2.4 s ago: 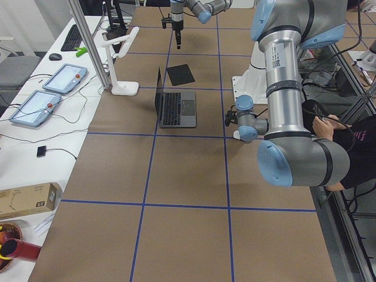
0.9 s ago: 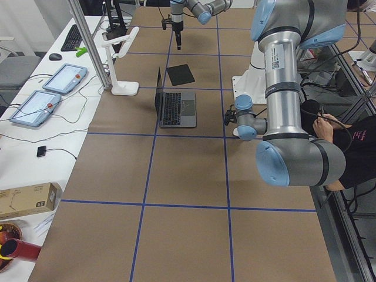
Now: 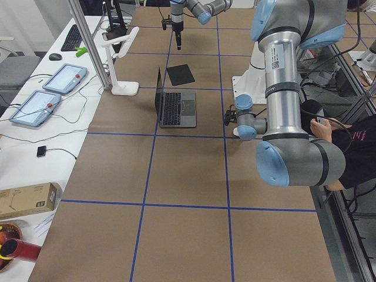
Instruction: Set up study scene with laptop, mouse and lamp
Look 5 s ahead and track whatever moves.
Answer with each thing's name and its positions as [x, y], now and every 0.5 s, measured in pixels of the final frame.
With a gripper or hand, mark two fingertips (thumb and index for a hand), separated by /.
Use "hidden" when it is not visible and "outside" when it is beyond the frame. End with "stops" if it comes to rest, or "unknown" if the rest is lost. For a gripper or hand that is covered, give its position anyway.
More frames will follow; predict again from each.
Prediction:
white computer mouse: [242, 134] [242, 131] [243, 129] [237, 121] [227, 111] [218, 101] [209, 92] [200, 84] [192, 77] [188, 73] [183, 70]
human hand (nearer, with bracelet) on the left: [325, 120]/[313, 119] [324, 119]/[314, 118] [323, 118]/[314, 116] [324, 117]/[316, 115] [324, 115]/[316, 113] stops
robot's left gripper: [244, 138]/[245, 129] [243, 137]/[245, 128] [243, 135]/[245, 126] [243, 125]/[244, 116] [232, 114]/[233, 105] [220, 104]/[222, 95] [212, 93]/[213, 84] [202, 87]/[203, 78] [194, 82]/[195, 73] [190, 75]/[191, 67] [186, 72]/[186, 64]

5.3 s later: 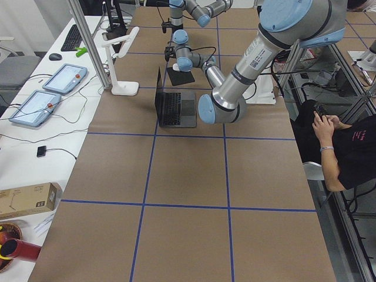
white computer mouse: [181, 68] [179, 70] [177, 72] [177, 73] [177, 76] [177, 79] [177, 80] [177, 80] hidden hidden hidden
robot's left gripper: [183, 72]/[183, 64] [180, 74]/[181, 67] [179, 76]/[179, 69] [179, 78]/[179, 71] [179, 78]/[179, 70] [179, 78]/[179, 68] [183, 77]/[184, 65] [184, 76]/[186, 64] [176, 95]/[182, 83] [171, 119]/[177, 106] [150, 149]/[158, 134]
robot's right gripper: [179, 52]/[178, 45] [179, 52]/[178, 45] [179, 52]/[178, 45] [179, 52]/[178, 45] [179, 52]/[178, 45] [179, 51]/[178, 45] [178, 51]/[178, 44] [178, 50]/[177, 44] [175, 46]/[174, 40] [172, 42]/[171, 36] [164, 19]/[165, 13]

